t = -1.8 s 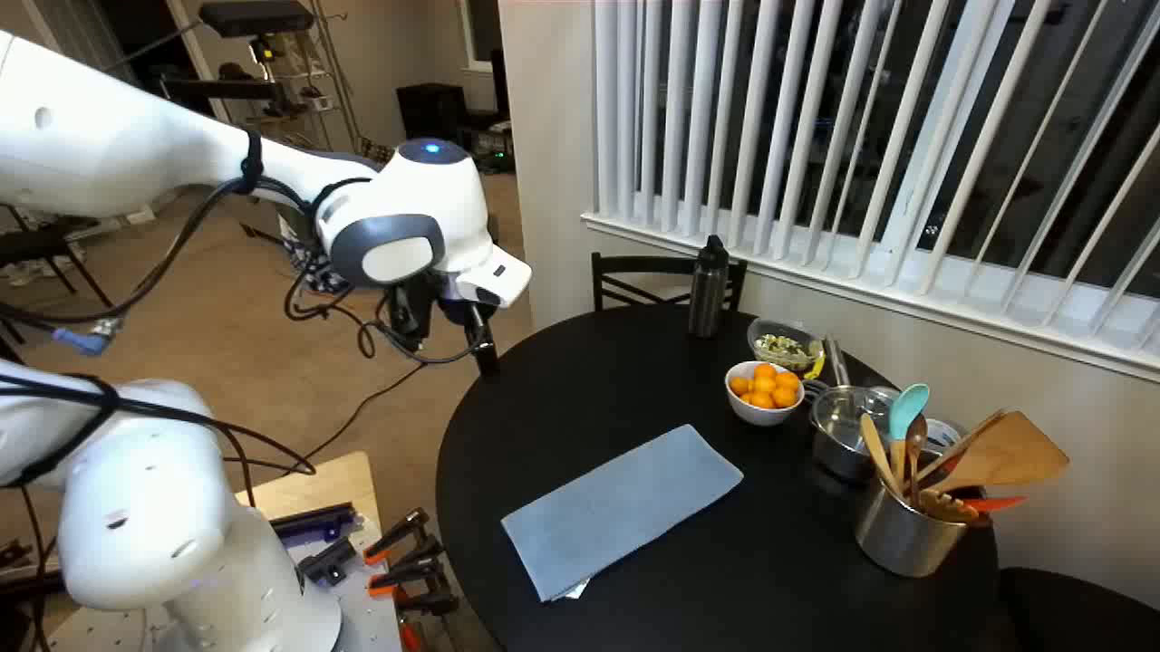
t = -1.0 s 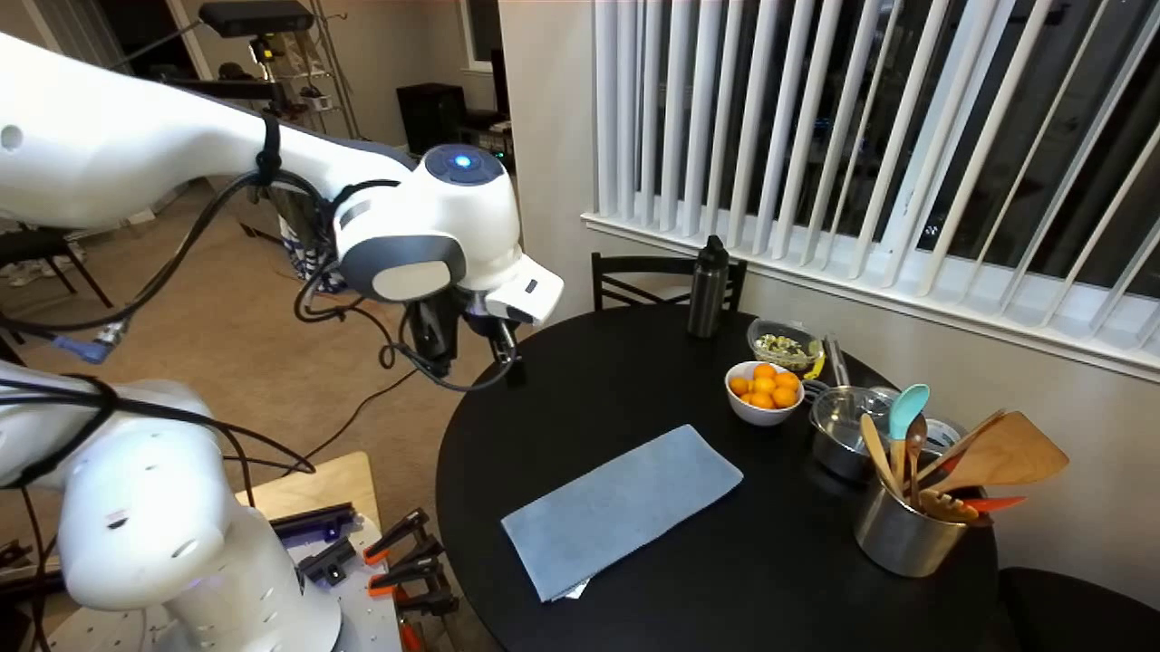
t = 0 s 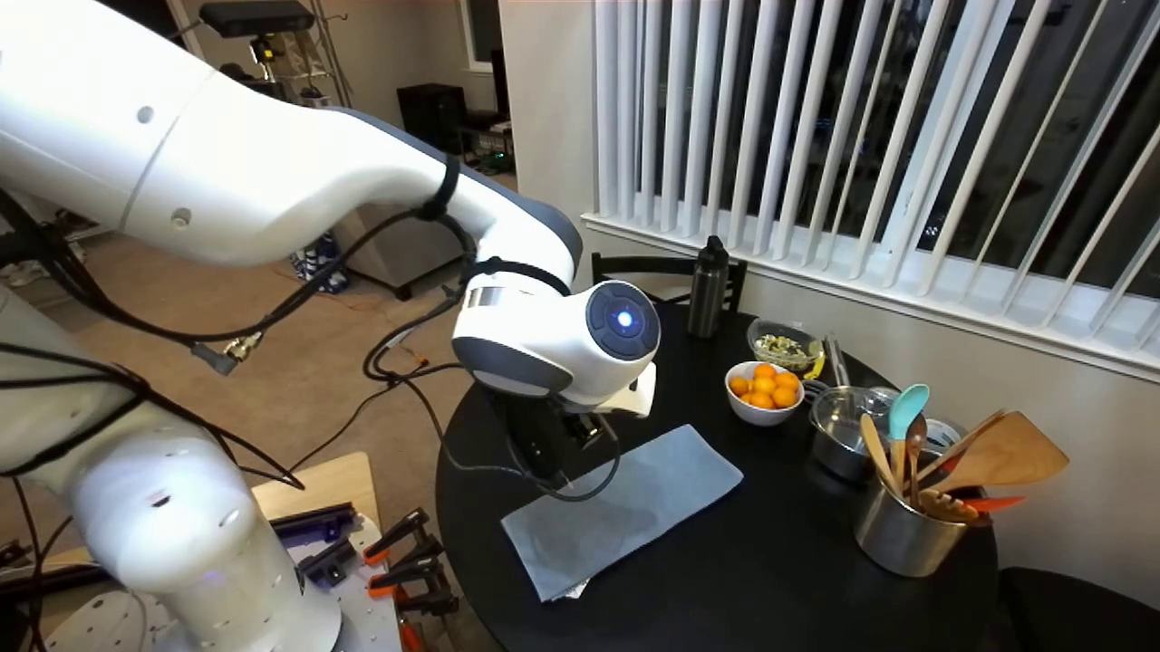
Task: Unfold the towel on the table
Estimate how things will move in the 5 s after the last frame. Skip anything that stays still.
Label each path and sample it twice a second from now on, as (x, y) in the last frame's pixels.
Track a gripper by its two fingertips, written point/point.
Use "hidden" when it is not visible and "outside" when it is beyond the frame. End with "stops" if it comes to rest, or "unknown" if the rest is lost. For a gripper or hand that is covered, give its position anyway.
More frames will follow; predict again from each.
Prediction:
gripper: (567, 432)/(537, 383) (586, 456)/(558, 404) (615, 495)/(584, 450) (657, 536)/(626, 491) (667, 547)/(637, 504) (665, 540)/(635, 497) (664, 535)/(635, 494) (665, 537)/(637, 494) (648, 526)/(623, 483) (653, 529)/(629, 485) (640, 514)/(622, 481)

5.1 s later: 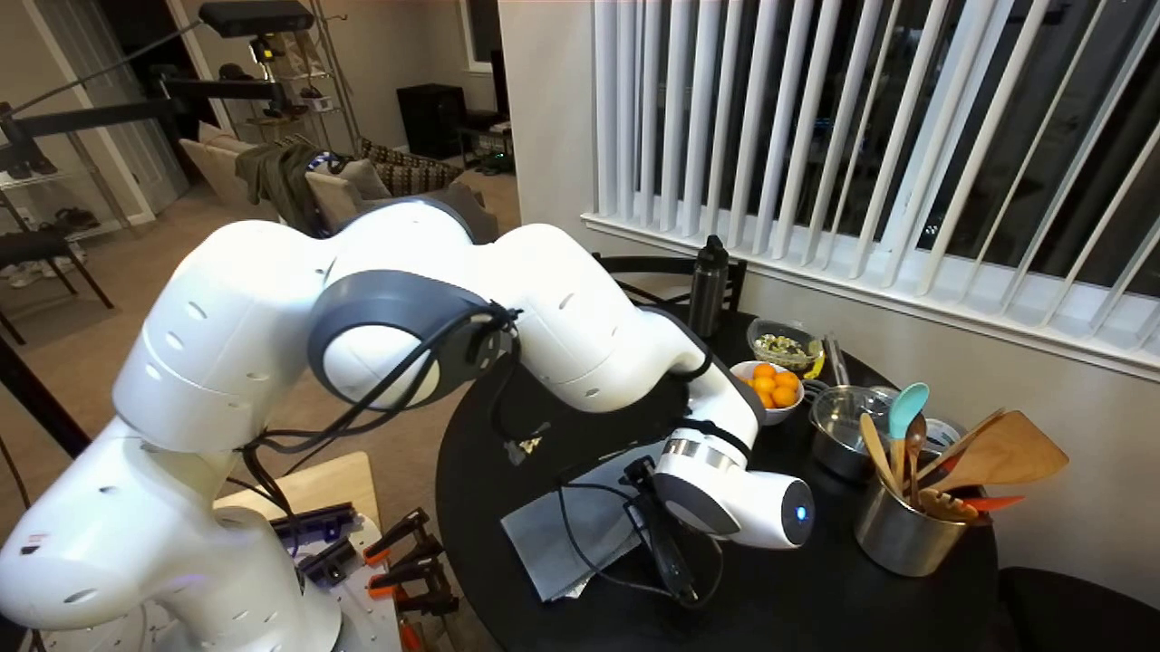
light blue towel: (620, 507) (620, 505) (620, 505) (620, 501) (620, 494) (620, 496) (620, 498) (618, 491) (618, 484) (616, 480) (609, 476)
gripper: (639, 512)/(623, 482) (634, 503)/(630, 495) (654, 485)/(653, 484) (623, 445)/(622, 444) (598, 418)/(597, 417) (605, 410)/(604, 409) (592, 435)/(591, 434) (577, 422)/(576, 421) (569, 414)/(569, 413) (568, 414)/(568, 413) (542, 417)/(540, 415)

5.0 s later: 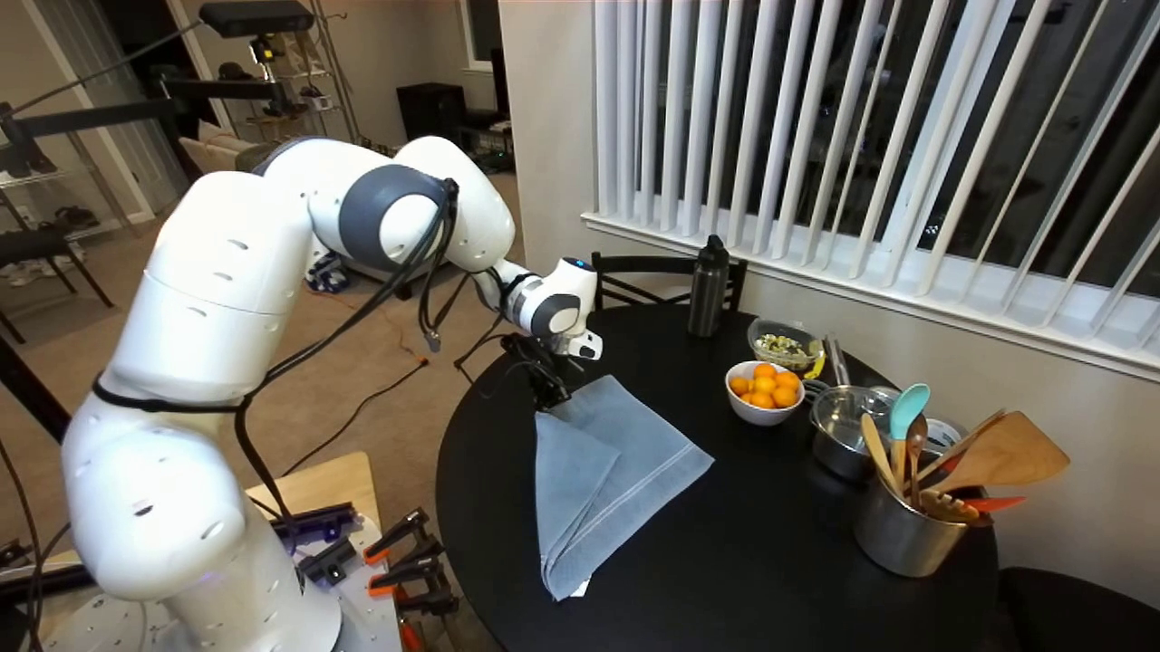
gripper: (542, 417)/(540, 415) (538, 416)/(526, 404) (557, 409)/(533, 392) (579, 402)/(546, 392) (614, 422)/(572, 421) (638, 439)/(593, 444) (613, 444)/(571, 446) (610, 441)/(566, 443) (611, 442)/(567, 443) (625, 448)/(584, 452) (627, 449)/(588, 455)

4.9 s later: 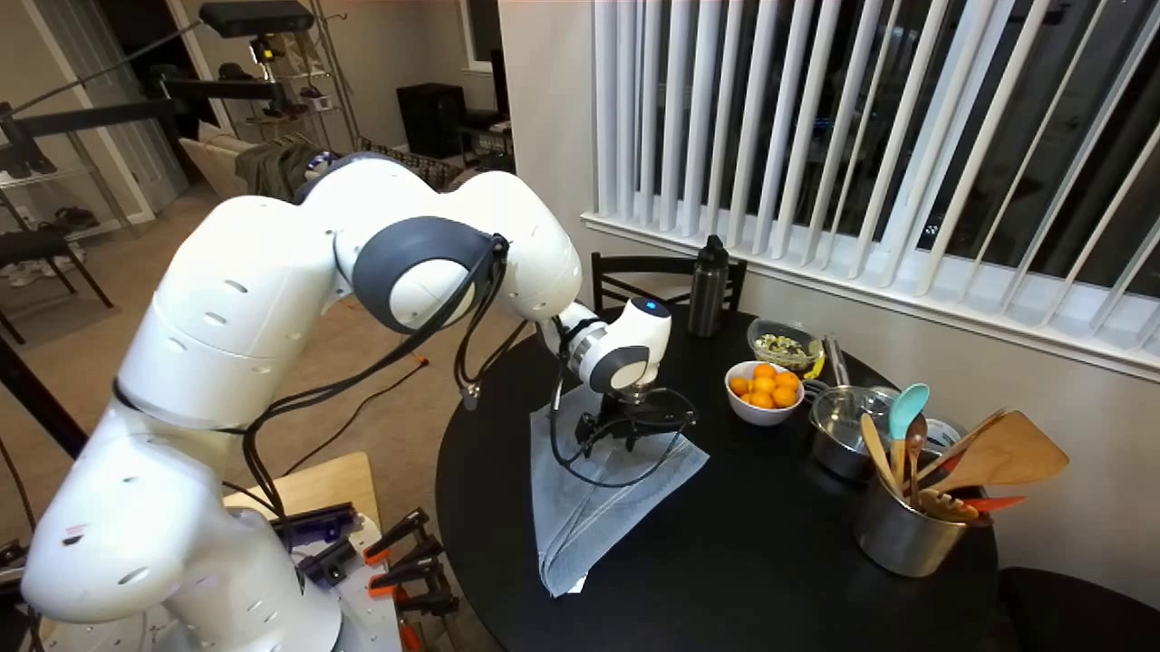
light blue towel: (605, 475) (605, 475) (605, 475) (605, 475) (605, 475) (605, 475) (601, 475) (595, 477) (589, 478) stops
gripper: (628, 450)/(589, 455) (623, 450)/(589, 455) (613, 454)/(598, 457) (607, 454)/(606, 454) (593, 449)/(591, 449) (551, 439)/(550, 439) (523, 434)/(521, 433) (515, 440)/(513, 440) (488, 443)/(486, 442) (477, 442)/(475, 442) (463, 445)/(457, 443)

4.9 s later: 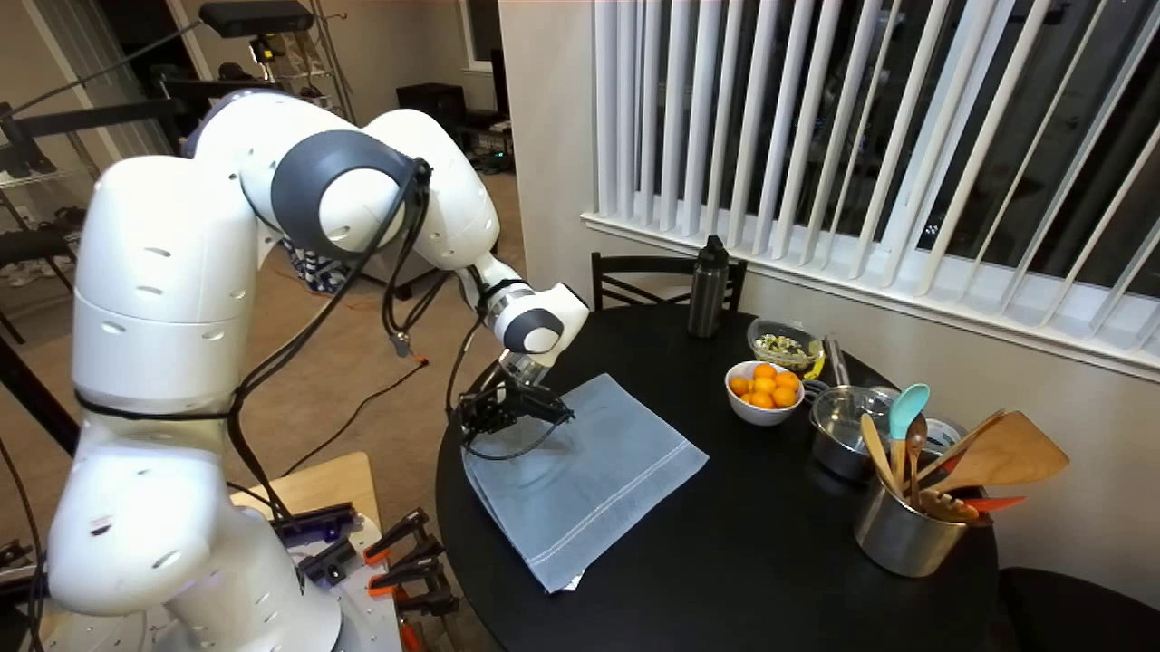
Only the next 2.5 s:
gripper: (465, 444)/(462, 443) (469, 446)/(449, 439) (507, 435)/(467, 423) (547, 426)/(503, 417) (571, 420)/(526, 414) (574, 418)/(530, 412)

